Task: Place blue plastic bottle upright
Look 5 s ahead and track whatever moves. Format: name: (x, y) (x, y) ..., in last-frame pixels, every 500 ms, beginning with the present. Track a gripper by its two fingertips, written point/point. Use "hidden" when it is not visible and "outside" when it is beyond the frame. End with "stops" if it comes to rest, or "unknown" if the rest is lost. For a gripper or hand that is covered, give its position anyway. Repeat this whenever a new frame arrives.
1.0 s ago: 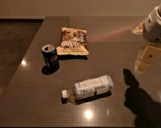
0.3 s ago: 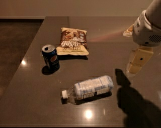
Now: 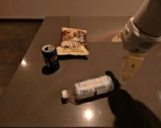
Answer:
clear plastic bottle with blue label: (89, 89) (89, 89) (89, 89) (89, 89) (89, 89) (91, 88) (95, 79) (96, 67) (97, 57) (97, 52) (98, 50)
robot gripper: (123, 83)/(112, 40) (112, 96)/(96, 52) (100, 110)/(82, 63) (93, 115)/(79, 71) (91, 112)/(83, 77) (91, 102)/(86, 79) (91, 88)/(87, 72) (90, 74)/(88, 60) (90, 64)/(89, 52) (91, 57)/(91, 46) (92, 54)/(93, 44)

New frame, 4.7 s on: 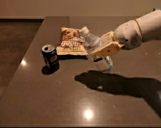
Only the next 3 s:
clear plastic bottle with blue label: (97, 50) (99, 49) (100, 50) (101, 52) (103, 54) (104, 56) (105, 59)
robot gripper: (91, 55)/(91, 45) (93, 53)/(93, 44) (94, 54)/(95, 44) (96, 56)/(98, 46) (98, 58)/(100, 48) (100, 60)/(103, 50) (100, 63)/(103, 52)

